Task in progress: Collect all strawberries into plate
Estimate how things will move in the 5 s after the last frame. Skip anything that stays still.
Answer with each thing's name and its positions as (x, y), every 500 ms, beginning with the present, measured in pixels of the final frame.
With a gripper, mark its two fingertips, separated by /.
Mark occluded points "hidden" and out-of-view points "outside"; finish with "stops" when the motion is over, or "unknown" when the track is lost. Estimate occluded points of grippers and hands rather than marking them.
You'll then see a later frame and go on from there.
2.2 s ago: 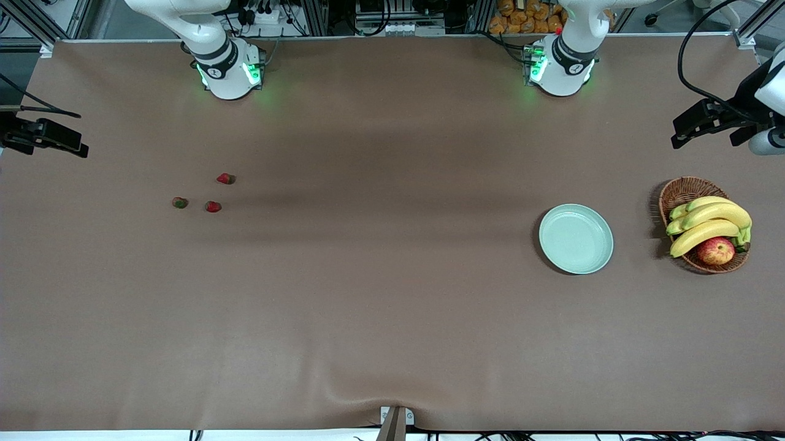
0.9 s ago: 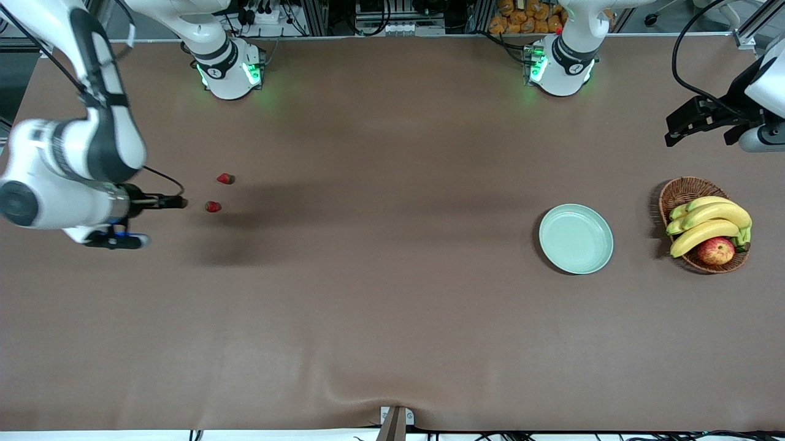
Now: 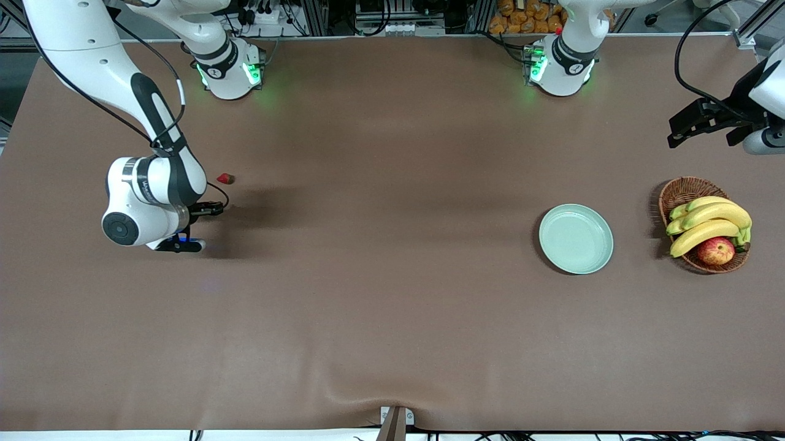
red strawberry: (212, 207) (212, 207) (212, 207) (243, 225) (353, 215) (414, 209) (425, 216) (428, 219) (428, 219) hidden hidden
robot's left gripper: (672, 144)/(726, 141) (672, 144)/(726, 141) (675, 147)/(729, 144) (677, 150)/(731, 147) (679, 151)/(731, 147) (675, 151)/(727, 148) (671, 151)/(724, 149) (595, 176)/(643, 173) (470, 221)/(506, 208) (424, 225)/(446, 202) (427, 232)/(442, 209)
robot's right gripper: (195, 204)/(219, 204) (201, 207)/(219, 208) (206, 209)/(216, 208) (232, 227)/(242, 228) (346, 216)/(355, 217) (411, 208)/(420, 209) (414, 211)/(426, 212) (392, 224)/(415, 229) (306, 234)/(331, 241) (222, 206)/(253, 209) (208, 187)/(239, 188)

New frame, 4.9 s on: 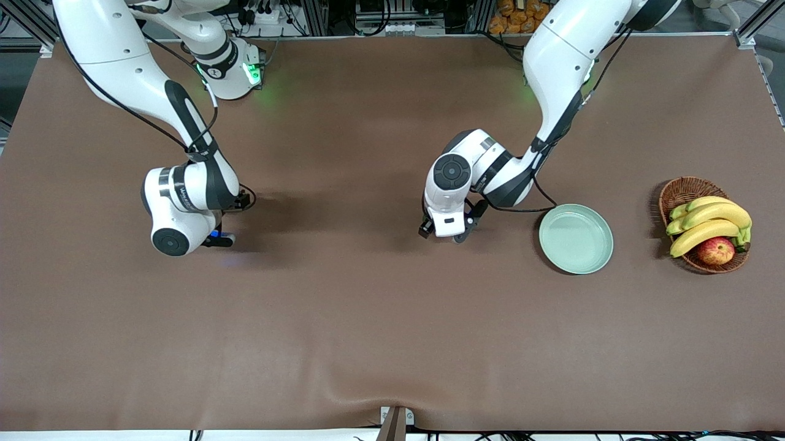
red strawberry: hidden hidden hidden hidden hidden (250, 202) (326, 211) (373, 217) (402, 221) (402, 221) hidden
robot's left gripper: (428, 231)/(444, 208) (424, 229)/(437, 210) (433, 234)/(439, 225) (505, 248)/(514, 240) (560, 248)/(570, 242) (570, 249)/(589, 241) (533, 255)/(563, 241) (477, 239)/(505, 222) (444, 235)/(470, 217) (406, 231)/(428, 211) (395, 231)/(416, 212)
robot's right gripper: (211, 190)/(242, 192) (202, 180)/(232, 181) (208, 176)/(232, 176) (212, 175)/(232, 175) (216, 177)/(229, 177) (237, 202)/(249, 204) (335, 203)/(345, 207) (401, 209)/(410, 215) (395, 214)/(413, 226) (359, 230)/(377, 246) (224, 240)/(249, 250)

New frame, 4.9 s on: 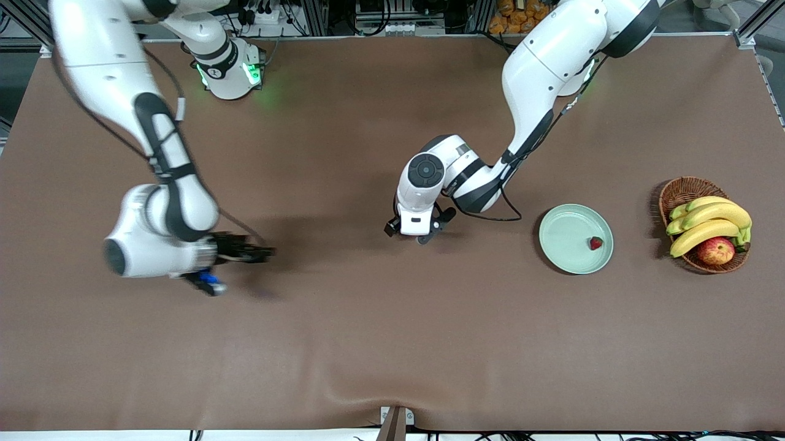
dark strawberry with green top: hidden (179, 202) (179, 202) (179, 202) (179, 202) (217, 213) (256, 224) (311, 226) (370, 225) hidden hidden
robot's left gripper: (394, 231)/(415, 210) (398, 227)/(410, 216) (411, 238)/(418, 230) (503, 251)/(512, 244) (563, 248)/(573, 243) (552, 250)/(577, 239) (496, 247)/(525, 230) (445, 241)/(473, 222) (431, 239)/(458, 220) (423, 234)/(450, 215) (391, 225)/(418, 211)
robot's right gripper: (252, 239)/(276, 250) (168, 228)/(195, 232) (161, 209)/(189, 210) (162, 202)/(189, 204) (168, 199)/(189, 200) (174, 198)/(184, 199) (222, 224)/(232, 225) (344, 208)/(353, 211) (391, 211)/(399, 217) (372, 218)/(387, 236) (274, 237)/(290, 256)

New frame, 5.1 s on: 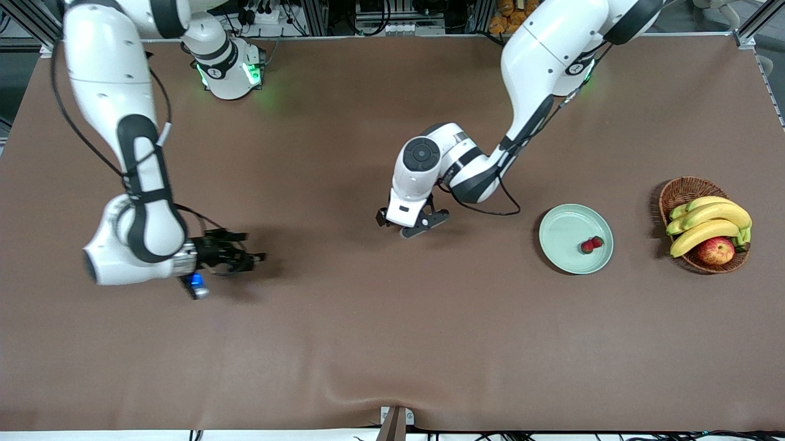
robot's left gripper: (387, 224)/(415, 211) (386, 222)/(404, 215) (380, 223)/(397, 218) (385, 226)/(394, 223) (451, 237)/(462, 232) (539, 239)/(550, 234) (564, 239)/(585, 234) (575, 241)/(614, 230) (602, 198)/(651, 185) (622, 176)/(672, 165) (670, 156)/(724, 151)
robot's right gripper: (249, 236)/(266, 255) (150, 233)/(180, 245) (73, 206)/(111, 211) (31, 182)/(76, 185) (22, 179)/(69, 181) (31, 167)/(78, 171) (15, 158)/(66, 164) (28, 171)/(77, 174) stops

